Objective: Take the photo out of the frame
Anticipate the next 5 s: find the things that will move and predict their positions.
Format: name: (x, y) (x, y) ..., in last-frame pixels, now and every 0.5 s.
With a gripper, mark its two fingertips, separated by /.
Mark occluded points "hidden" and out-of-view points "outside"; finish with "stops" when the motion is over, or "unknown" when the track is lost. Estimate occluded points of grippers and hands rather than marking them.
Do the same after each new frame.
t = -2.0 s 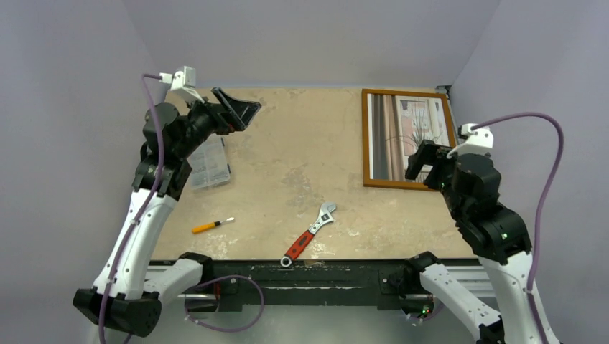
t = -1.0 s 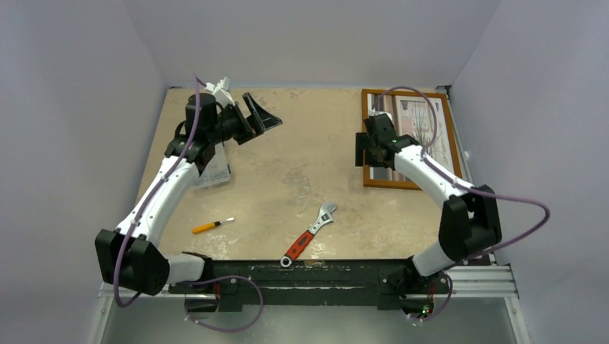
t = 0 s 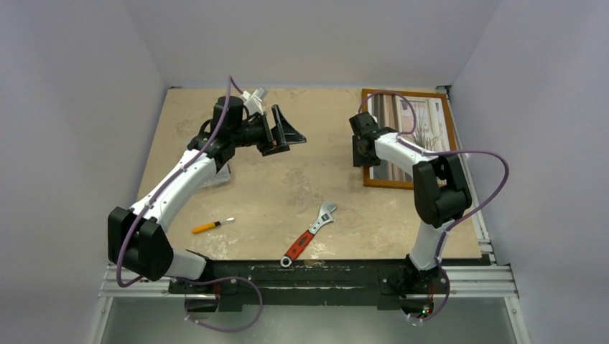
wooden picture frame: (408, 139) (408, 139) (408, 139) (406, 139) (395, 142) stops
robot's left gripper: (290, 148)/(305, 139) (290, 148)/(305, 140) (291, 150)/(306, 141) (297, 157)/(311, 148) (310, 164)/(322, 151) (317, 165)/(330, 153) (311, 169)/(326, 159) (311, 169)/(326, 159) (313, 168)/(328, 158) (316, 164)/(330, 154) (342, 162)/(355, 150)
robot's right gripper: (361, 165)/(369, 165) (362, 166)/(370, 165) (365, 167)/(369, 167) (363, 166)/(366, 166) (349, 163)/(350, 163) (349, 166)/(356, 166) stops

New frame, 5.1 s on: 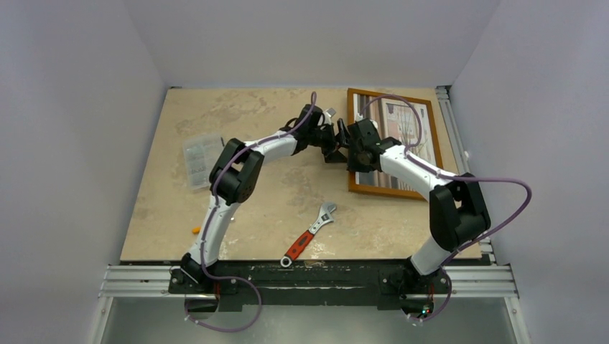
wooden picture frame: (394, 143) (394, 143) (385, 144) (370, 143) (355, 141) (340, 140) (339, 139) (338, 138) (338, 137) (338, 134) (336, 129)
robot's left gripper: (348, 161)/(360, 150) (354, 159)/(358, 156) (344, 158)/(349, 155) (311, 155)/(315, 151) (301, 155)/(306, 152) (300, 155)/(305, 151) (300, 154)/(305, 151) (300, 153)/(305, 150) (301, 153)/(305, 149) (300, 150)/(305, 146) (256, 126)/(268, 113)
robot's right gripper: (350, 168)/(354, 169) (351, 169)/(355, 169) (345, 165)/(368, 164) (329, 196)/(351, 185) (294, 189)/(318, 180) (298, 186)/(313, 180) (304, 182)/(312, 178) (305, 180)/(315, 175) (307, 176)/(316, 172) (309, 171)/(314, 168) (308, 162)/(312, 160)

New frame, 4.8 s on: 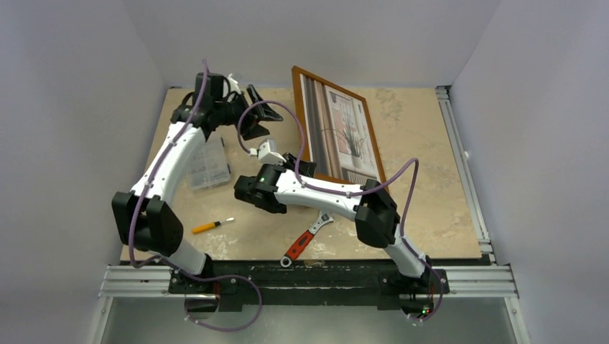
wooden picture frame: (339, 130) (329, 126) (297, 114) (308, 113) (339, 121) (361, 124) (366, 133) (368, 137) (370, 141) stops
robot's left gripper: (270, 132)/(281, 119) (213, 134)/(227, 117) (208, 144)/(220, 127) (214, 143)/(225, 127) (220, 143)/(230, 127) (228, 143)/(238, 128) (236, 142)/(245, 128) (241, 143)/(250, 129) (244, 144)/(253, 130) (248, 144)/(258, 130) (266, 151)/(277, 139)
robot's right gripper: (311, 164)/(316, 162) (297, 152)/(302, 149) (279, 136)/(285, 134) (312, 125)/(318, 125) (377, 145)/(382, 147) (402, 152)/(406, 155) (407, 169)/(409, 173) (409, 176)/(411, 180) (411, 179)/(414, 186) (425, 181)/(436, 194) (416, 172)/(427, 177)

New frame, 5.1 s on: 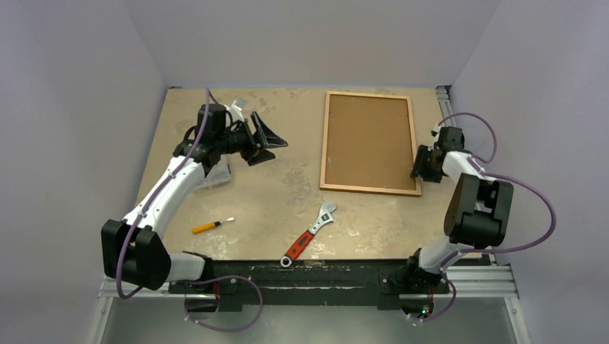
wooden picture frame: (370, 143) (370, 143) (375, 144) (389, 144) (401, 144) stops
orange-handled screwdriver: (212, 225) (212, 225) (212, 225) (212, 225) (212, 225) (212, 225) (212, 225) (212, 225) (212, 225) (212, 225) (240, 195)
robot's left gripper: (275, 155)/(286, 144) (287, 163)/(298, 153) (290, 166)/(301, 156) (290, 167)/(302, 157) (290, 167)/(302, 157) (263, 175)/(283, 168) (209, 233)/(230, 209) (206, 238)/(215, 213) (214, 232)/(217, 216) (216, 230)/(217, 224) (229, 206)/(232, 201)
robot's right gripper: (412, 176)/(423, 179) (417, 177)/(421, 178) (425, 178)/(428, 178) (450, 183)/(454, 184) (445, 179)/(459, 182) (371, 155)/(400, 159) (301, 202)/(329, 195) (309, 196)/(339, 191) (315, 203)/(344, 197) (315, 206)/(344, 200) (323, 202)/(352, 196)

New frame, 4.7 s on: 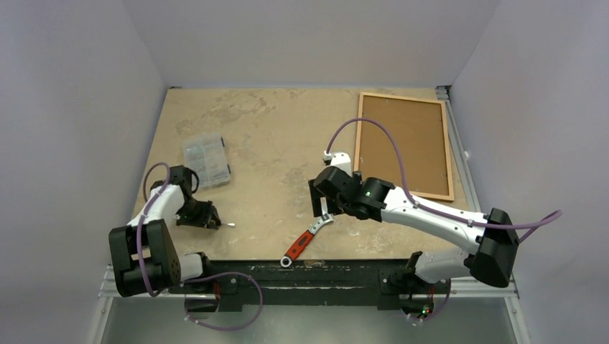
orange-handled screwdriver: (212, 223) (265, 170) (314, 167) (332, 185) (338, 205) (342, 214) (343, 213) (371, 187) hidden hidden hidden
robot's left gripper: (217, 227)/(219, 222) (251, 173)/(255, 170) (321, 172)/(325, 173) (337, 192)/(338, 195) (340, 207)/(340, 212) (342, 217)/(341, 221) (340, 219)/(339, 223) (291, 150)/(313, 165) (278, 150)/(305, 156) (316, 178)/(335, 183) (347, 173)/(364, 176)
robot's right gripper: (317, 206)/(347, 200) (331, 199)/(361, 194) (351, 192)/(378, 196) (336, 189)/(351, 183) (336, 197)/(342, 189) (336, 211)/(337, 204) (338, 211)/(338, 209) (363, 179)/(366, 179) (386, 165)/(389, 166) (383, 165)/(386, 166) (400, 172)/(404, 173)

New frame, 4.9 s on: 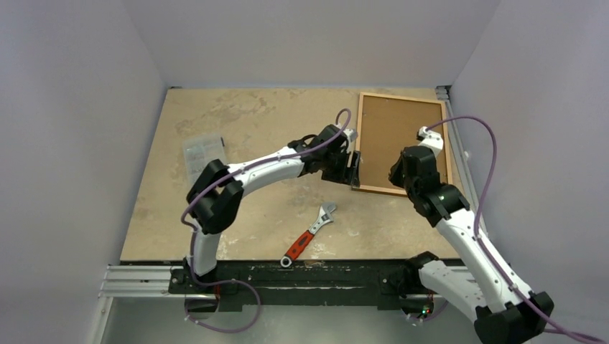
wooden picture frame: (402, 143) (404, 145) (405, 146) (406, 149) (404, 154) (396, 167) (398, 174) stops
orange-handled screwdriver: hidden hidden hidden hidden hidden (385, 177) (378, 179) (356, 186) (333, 197) (326, 185) (316, 180)
robot's left gripper: (342, 182)/(359, 185) (353, 171)/(370, 175) (353, 177)/(358, 178) (349, 173)/(354, 175) (342, 176)/(346, 177) (347, 203)/(351, 203) (346, 216)/(359, 215) (337, 174)/(350, 181) (330, 197)/(336, 210) (332, 204)/(333, 206) (318, 182)/(320, 184)
robot's right gripper: (395, 168)/(398, 169) (413, 178)/(417, 179) (415, 181)/(418, 182) (404, 181)/(407, 182) (393, 173)/(396, 174) (384, 170)/(387, 171) (378, 172)/(381, 172) (350, 181)/(353, 181) (334, 192)/(335, 191) (330, 193)/(333, 188) (312, 169)/(326, 177)

